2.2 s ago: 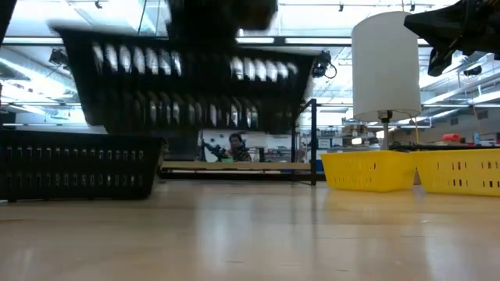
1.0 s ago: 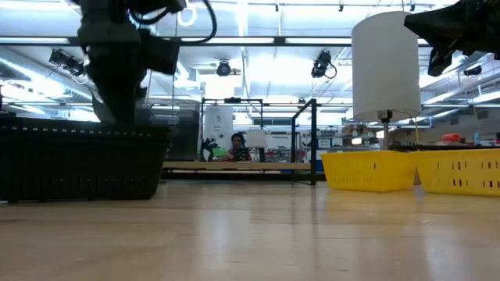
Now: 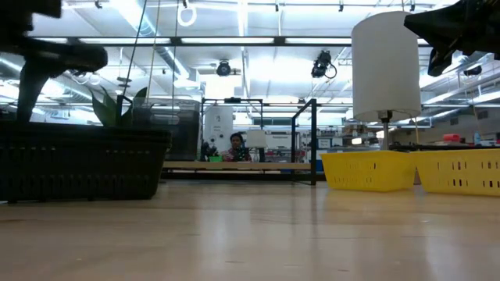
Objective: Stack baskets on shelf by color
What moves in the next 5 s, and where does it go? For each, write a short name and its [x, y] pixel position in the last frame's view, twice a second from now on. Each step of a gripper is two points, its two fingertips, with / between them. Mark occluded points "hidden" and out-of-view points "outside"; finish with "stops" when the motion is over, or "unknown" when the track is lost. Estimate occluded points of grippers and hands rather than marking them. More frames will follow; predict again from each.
black slotted basket: [75, 156] [101, 137] [128, 118] [191, 105] [237, 101] [234, 117] [223, 134] [215, 139] stops
black slotted basket: [75, 166] [102, 147] [128, 127] [192, 112] [238, 106] [235, 122] [224, 138] [216, 142] stops
translucent gray bins: [166, 130] hidden hidden hidden [166, 130] [166, 130] [163, 129] [155, 129] stops
robot's left gripper: [26, 136]/outside [16, 178]/outside [84, 139]/[82, 139] [219, 101]/[219, 101] [261, 94]/[262, 94] [249, 114]/[249, 114] [230, 144]/[230, 144] [220, 148]/[221, 148] [215, 147]/[216, 148] stops

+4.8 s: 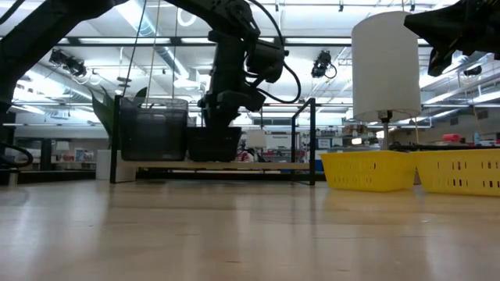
robot's left gripper: [212, 147]/[214, 147] [213, 147]/[215, 148] [211, 146]/[215, 148] [213, 142]/[220, 144] [239, 114]/[245, 114] [290, 87]/[290, 84] [309, 68]/[307, 65] [252, 89]/[250, 88] [206, 41]/[205, 39] [153, 7]/[153, 6] [122, 23]/[121, 23]
robot's right gripper: [405, 20]/[404, 22] [405, 20]/[404, 22] [405, 20]/[404, 22] [405, 20]/[404, 22] [405, 20]/[404, 22] [405, 20]/[404, 22] [405, 20]/[404, 22] [405, 20]/[404, 22] [406, 17]/[405, 18] outside [394, 42]/[394, 44]

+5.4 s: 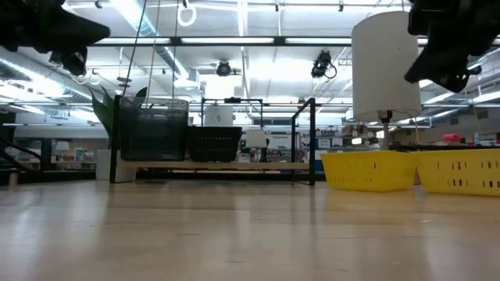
yellow slotted basket: [467, 172] [467, 172] [467, 172] [467, 172] [470, 172] [480, 169] hidden hidden hidden hidden hidden
robot's left gripper: [110, 32]/[110, 31] [93, 20]/[92, 19] [74, 28]/[73, 28] stops
robot's right gripper: [404, 82]/[404, 83] [459, 114]/[458, 114] outside outside outside outside outside outside outside stops

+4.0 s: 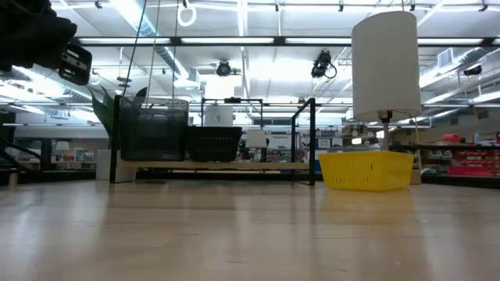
yellow slotted basket: hidden hidden hidden hidden hidden hidden [498, 104] [498, 127] [498, 158] stops

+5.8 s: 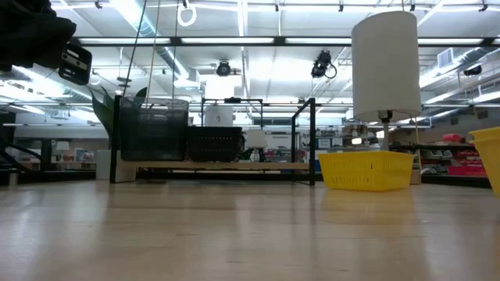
yellow slotted basket: [366, 171] [366, 171] [366, 171] [366, 171] [364, 171] [360, 170] [362, 167] [378, 141] [420, 66] [498, 20] [498, 70]
robot's left gripper: [76, 29]/[72, 27] [76, 30]/[72, 27] [77, 21]/[72, 17] [121, 66]/[121, 65] [117, 59]/[116, 57] [117, 55]/[115, 52] stops
robot's right gripper: outside [395, 24]/[385, 32] [368, 69]/[364, 75] [345, 119]/[345, 122] [334, 143]/[337, 146] [336, 169]/[339, 170] [343, 178]/[343, 178] [364, 149]/[364, 149] [421, 56]/[421, 56] outside outside

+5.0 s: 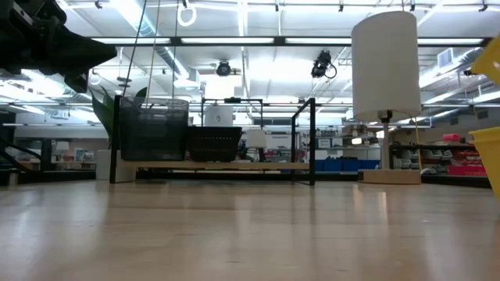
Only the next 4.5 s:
yellow slotted basket: [498, 70] [498, 125] [498, 137] [498, 145] [498, 151] [498, 152] [497, 153] [466, 135] [401, 125] [322, 105]
yellow slotted basket: [498, 162] [498, 162] [498, 162] [498, 162] [498, 162] [498, 162] [497, 162] [466, 143] [400, 132] [320, 110]
yellow slotted basket: [498, 172] [498, 172] [498, 171] [498, 171] [498, 170] [498, 170] [498, 170] [465, 152] [399, 140] [319, 115]
robot's right gripper: outside outside outside outside outside outside outside outside [403, 129]/[402, 129] [298, 99]/[298, 100]

